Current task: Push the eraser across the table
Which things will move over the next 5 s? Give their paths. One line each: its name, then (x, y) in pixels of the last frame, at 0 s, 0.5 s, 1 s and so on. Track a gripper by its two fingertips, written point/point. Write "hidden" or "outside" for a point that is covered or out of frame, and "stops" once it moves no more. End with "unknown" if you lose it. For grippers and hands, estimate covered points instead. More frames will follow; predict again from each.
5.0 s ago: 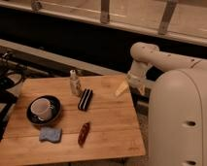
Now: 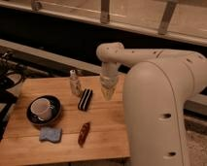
robot's right gripper: (107, 100)/(109, 99) (105, 101)/(106, 100) (102, 102)/(104, 101) (101, 103)/(102, 102) (100, 103)/(102, 102) (101, 98)/(103, 98) (98, 95)/(99, 95) (96, 98)/(97, 97) (94, 100)/(95, 100) (94, 100)/(95, 100) (93, 96)/(95, 95)

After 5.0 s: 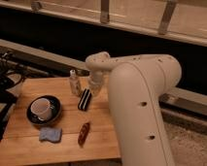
robot's right gripper: (93, 96)/(95, 95) (94, 95)/(95, 95) (94, 96)/(95, 96) (93, 97)/(94, 97) (92, 98)/(93, 98) (91, 99)/(93, 99) (91, 100)/(92, 100) (90, 101)/(92, 101) (88, 98)/(89, 97) (83, 94)/(85, 94) (78, 95)/(79, 95)

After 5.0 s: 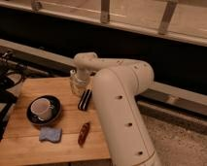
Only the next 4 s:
robot's right gripper: (78, 95)/(79, 95) (76, 98)/(77, 98) (76, 98)/(77, 98) (76, 99)/(77, 99) (76, 100)/(77, 100) (76, 101)/(77, 100) (76, 102)/(77, 101) (75, 102)/(76, 102) (77, 96)/(78, 95)

